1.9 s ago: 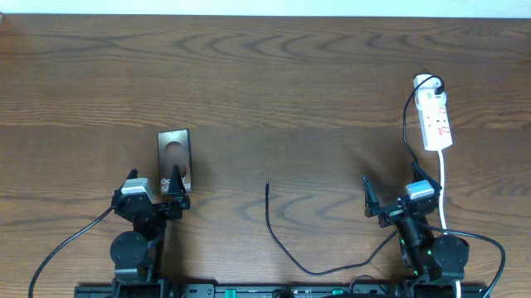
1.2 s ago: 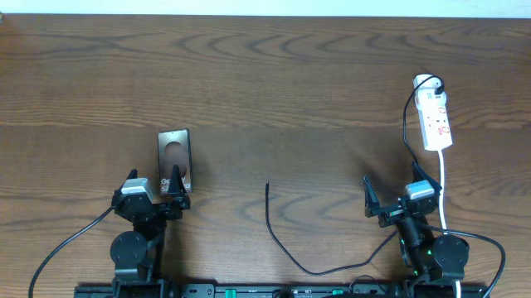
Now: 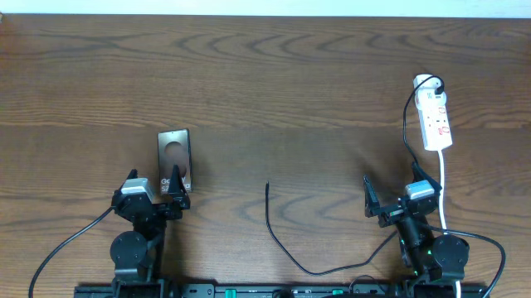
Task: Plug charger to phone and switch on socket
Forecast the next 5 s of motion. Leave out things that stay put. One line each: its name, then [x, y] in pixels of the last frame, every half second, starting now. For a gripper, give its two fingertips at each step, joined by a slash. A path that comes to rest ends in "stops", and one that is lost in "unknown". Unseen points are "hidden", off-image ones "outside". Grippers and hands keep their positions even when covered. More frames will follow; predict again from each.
robot's left gripper: [138, 171]/[177, 168] [138, 171]/[177, 168] [138, 171]/[177, 168] [138, 171]/[177, 168] [138, 171]/[177, 168] [137, 171]/[175, 167] [125, 145]/[168, 142] [133, 121]/[174, 118] [153, 145]/[183, 142] [149, 146]/[189, 143] [151, 157]/[190, 154]

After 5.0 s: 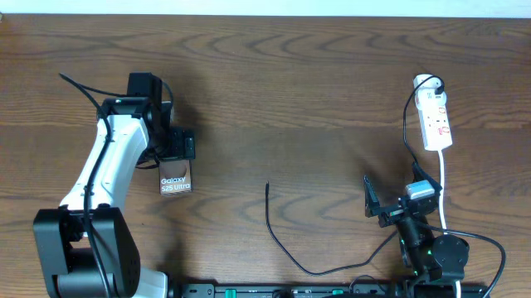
robot's left gripper: [151, 157]/[190, 154] [154, 160]/[192, 157] [158, 163]/[195, 160] [159, 160]/[196, 157] [157, 158]/[193, 155] [156, 158]/[192, 155] [156, 158]/[192, 155] [156, 158]/[192, 155] [158, 161]/[194, 158] stops

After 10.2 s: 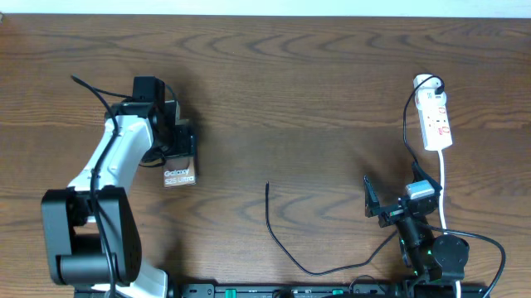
Galaxy smartphone: [178, 152] [202, 138] [223, 121] [241, 107] [242, 108] [242, 108] [242, 108] [242, 108] [241, 107] [239, 106] [237, 105]
robot's left gripper: [166, 153]/[195, 149] [211, 146]/[231, 137] [236, 122]/[242, 100] [240, 119]/[242, 89] [242, 122]/[242, 88] [243, 122]/[241, 88] [243, 122]/[241, 88] [243, 122]/[241, 88] [239, 121]/[237, 86] stops

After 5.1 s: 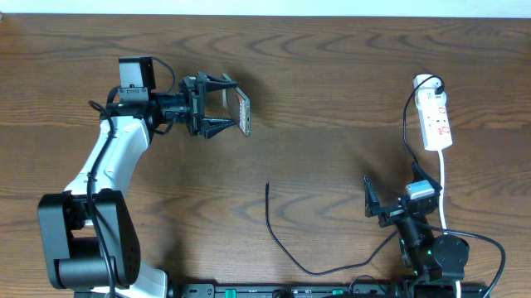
Galaxy smartphone: [236, 104] [233, 100] [229, 95] [227, 92] [236, 93] [254, 99] [270, 104] [284, 109] [299, 113] stops
robot's left gripper: [236, 117]/[236, 85] [231, 113]/[234, 85] [229, 108]/[232, 80] [221, 101]/[225, 73] [233, 104]/[239, 76] [248, 109]/[256, 82] [267, 116]/[277, 89] [284, 123]/[294, 95] [295, 129]/[305, 101] stops
robot's right gripper: [366, 177]/[410, 164] [367, 176]/[411, 163] [366, 176]/[411, 156] [336, 152]/[357, 120] [324, 152]/[326, 122] [301, 129]/[318, 115] [293, 129]/[313, 118] [285, 135]/[310, 122] [291, 127]/[317, 119] [291, 125]/[313, 121] [296, 123]/[309, 122]

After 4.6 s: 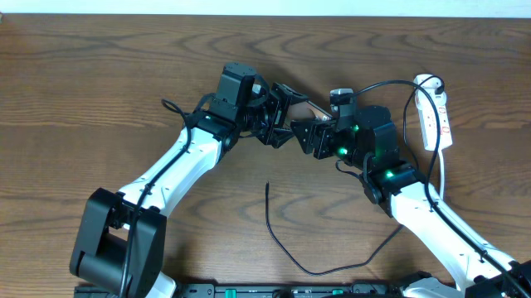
Galaxy smartphone: [303, 114] [303, 114] [302, 114] [302, 114] [305, 114] [310, 114] [317, 114] [316, 113] [306, 108] [297, 103] [291, 104]
robot's left gripper: [297, 129]/[307, 99] [297, 128]/[306, 99] [295, 127]/[304, 97] [295, 126]/[304, 97] [295, 129]/[306, 95] [303, 128]/[314, 94] [282, 115]/[290, 81] [265, 106]/[272, 72] [270, 107]/[278, 73] [275, 107]/[284, 74] [278, 103]/[287, 71]
robot's right gripper: [292, 124]/[312, 121] [297, 124]/[308, 122] [300, 124]/[305, 123] [303, 123]/[303, 123] [306, 123]/[306, 123] [331, 117]/[331, 117] [327, 119]/[327, 119] [313, 104]/[313, 105] [309, 106]/[309, 107] [298, 106]/[298, 106] [287, 108]/[287, 108]

